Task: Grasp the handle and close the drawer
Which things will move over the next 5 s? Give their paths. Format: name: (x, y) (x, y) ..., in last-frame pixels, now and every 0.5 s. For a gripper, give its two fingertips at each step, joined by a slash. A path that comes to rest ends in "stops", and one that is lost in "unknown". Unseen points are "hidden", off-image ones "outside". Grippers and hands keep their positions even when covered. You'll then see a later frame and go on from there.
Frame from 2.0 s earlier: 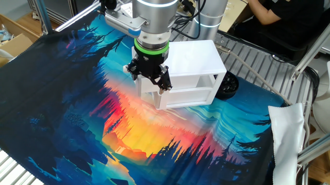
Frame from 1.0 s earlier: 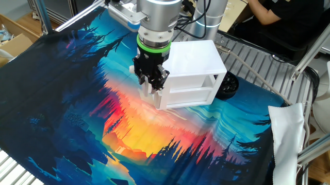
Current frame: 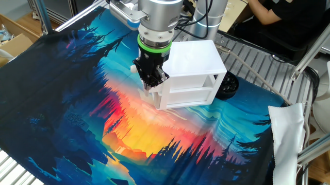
black two-finger gripper: (145, 89)/(148, 91) (145, 89)/(148, 91) (145, 89)/(148, 91) (144, 89)/(146, 92) (137, 88)/(140, 91) (133, 84)/(135, 87) (126, 81)/(128, 84) (123, 79)/(125, 82) stops

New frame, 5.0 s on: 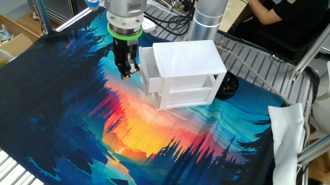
black two-finger gripper: (123, 78)/(125, 81) (124, 78)/(126, 81) (124, 78)/(126, 81) (124, 78)/(125, 81) (124, 78)/(125, 81) (123, 75)/(124, 78) (121, 72)/(123, 75) (124, 69)/(126, 72) (130, 65)/(131, 69) stops

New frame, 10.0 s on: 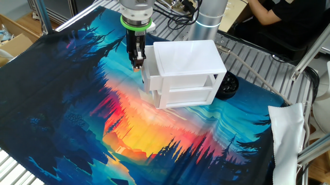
white plastic drawer with white knob: (174, 67) (176, 67) (179, 66) (182, 66) (184, 66) (186, 65) stops
black two-finger gripper: (136, 66)/(137, 71) (138, 66)/(139, 71) (141, 66)/(142, 71) (143, 65)/(144, 70) (145, 65)/(146, 70) (147, 64)/(148, 70) (148, 64)/(149, 69) (149, 64)/(151, 69) (150, 64)/(151, 69) (150, 64)/(151, 70) (146, 62)/(150, 72)

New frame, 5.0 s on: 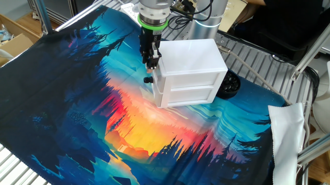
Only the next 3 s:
black two-finger gripper: (146, 62)/(150, 72) (145, 62)/(149, 72) (140, 63)/(146, 73) (135, 65)/(143, 73) (135, 67)/(142, 73) stops

